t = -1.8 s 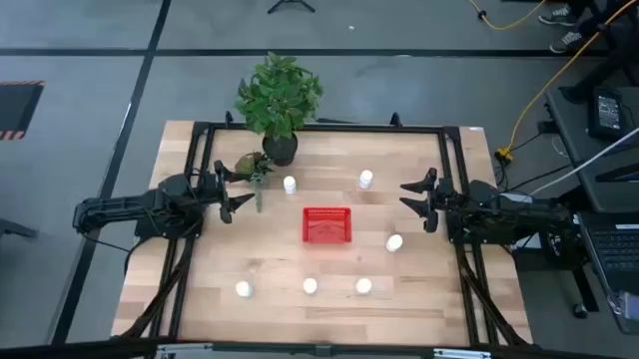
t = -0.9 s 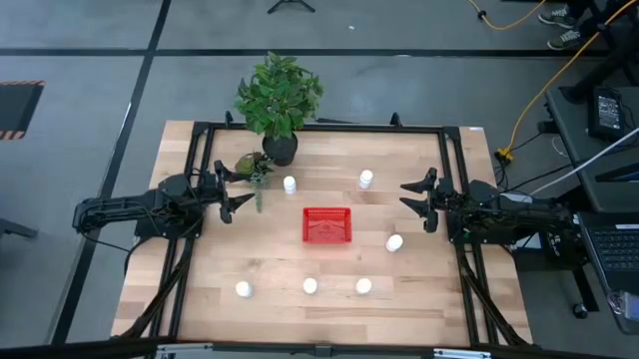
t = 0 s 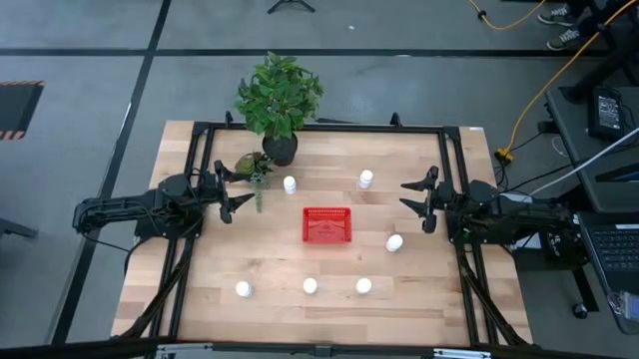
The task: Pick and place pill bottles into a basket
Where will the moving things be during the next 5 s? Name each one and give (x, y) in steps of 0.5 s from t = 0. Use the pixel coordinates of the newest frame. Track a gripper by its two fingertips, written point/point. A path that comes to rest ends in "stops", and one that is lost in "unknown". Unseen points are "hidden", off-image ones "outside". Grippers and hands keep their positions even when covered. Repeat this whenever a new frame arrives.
robot's left gripper: (252, 177)/(255, 194) (252, 177)/(255, 194) (251, 176)/(254, 193) (252, 177)/(254, 191) (247, 167)/(252, 179) (245, 164)/(250, 174) (245, 164)/(250, 174) (245, 164)/(251, 175) (251, 175)/(254, 188) (255, 189)/(254, 203) (255, 187)/(254, 201)
robot's right gripper: (399, 199)/(401, 186) (399, 199)/(401, 186) (399, 199)/(401, 186) (399, 199)/(401, 186) (404, 189)/(405, 178) (413, 176)/(412, 168) (427, 168)/(424, 159) (402, 221)/(404, 210) (388, 237)/(396, 228) (393, 241)/(408, 229) (388, 243)/(406, 231)

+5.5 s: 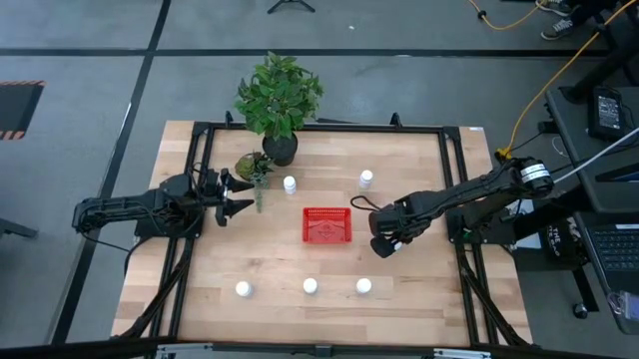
white pill bottle: (394, 243) (394, 243) hidden (351, 209) hidden hidden hidden hidden hidden hidden hidden
robot's right gripper: (387, 251)/(404, 240) (388, 249)/(402, 240) (387, 250)/(395, 245) (357, 219)/(363, 212) (342, 218)/(346, 209) (341, 224)/(345, 216) (343, 227)/(346, 218) (343, 225)/(347, 214) (340, 227)/(345, 215) (333, 219)/(341, 203) (351, 186)/(360, 171)

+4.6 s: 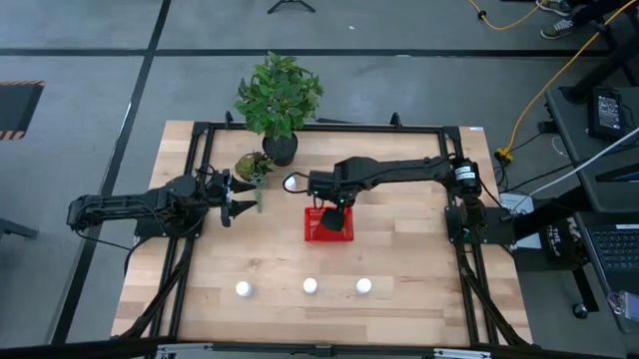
white pill bottle: hidden hidden (365, 179) hidden hidden hidden hidden hidden (329, 193) (326, 201) hidden
robot's right gripper: (334, 214)/(341, 198) (356, 178)/(364, 163) (366, 173)/(375, 160) (363, 178)/(372, 164) (362, 182)/(370, 169) (362, 186)/(370, 172) (362, 184)/(368, 174) (362, 184)/(366, 176) (337, 185)/(339, 176) (321, 209)/(324, 200) (322, 219)/(325, 210)

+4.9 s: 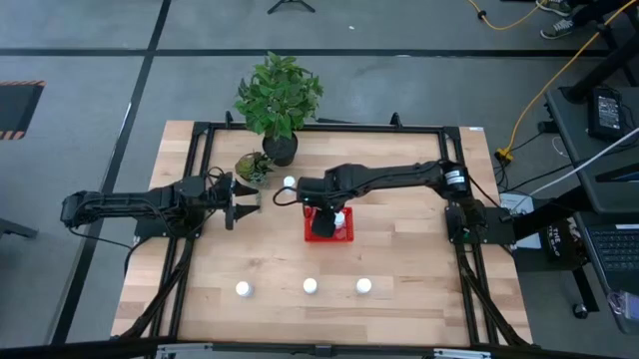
robot's right gripper: (322, 217)/(325, 208) (326, 223)/(329, 214) (328, 227)/(331, 216) (322, 227)/(328, 211) (291, 199)/(298, 182) (290, 186)/(297, 171) (288, 197)/(294, 182) (283, 194)/(290, 176) (284, 193)/(292, 175) (284, 189)/(292, 171) (283, 188)/(290, 171)

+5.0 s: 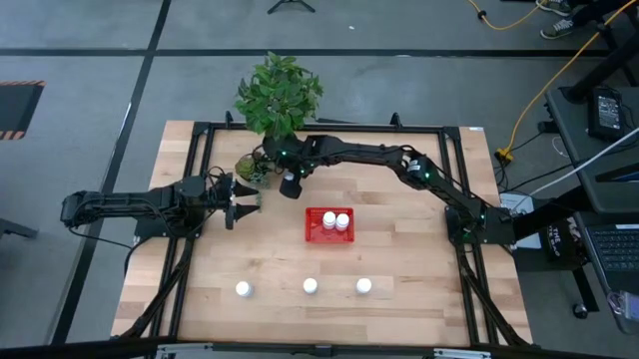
white pill bottle: (290, 182) (290, 184) (289, 186) (289, 188) hidden hidden hidden (312, 207) (313, 213) (314, 219) (315, 223)
robot's right gripper: (283, 188)/(290, 171) (284, 190)/(291, 174) (286, 187)/(289, 178) (289, 205)/(291, 196) (299, 207)/(301, 196) (307, 209)/(309, 198) (316, 202)/(318, 191) (309, 209)/(311, 199) (311, 218)/(313, 208) (311, 222)/(314, 213) (311, 227)/(314, 218)

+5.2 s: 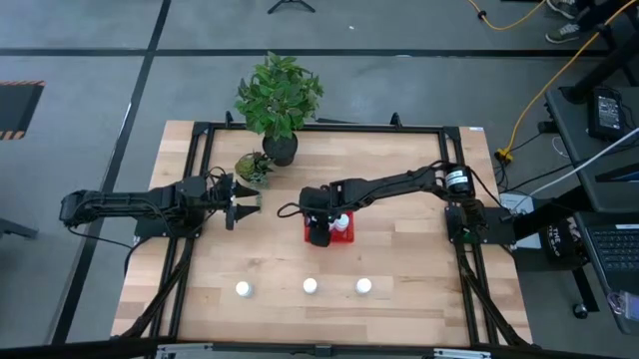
robot's left gripper: (259, 194)/(261, 208) (259, 194)/(261, 208) (260, 194)/(261, 206) (261, 194)/(260, 205) (261, 194)/(260, 205) (260, 199)/(260, 210) (260, 203)/(260, 216) stops
robot's right gripper: (311, 228)/(314, 219) (307, 228)/(311, 213) (303, 208)/(307, 190) (328, 200)/(333, 181) (381, 264)/(382, 248) (366, 295)/(367, 279) (349, 280)/(362, 273) (356, 277)/(371, 271) (361, 292)/(375, 286) (358, 290)/(372, 283) (358, 289)/(371, 282)

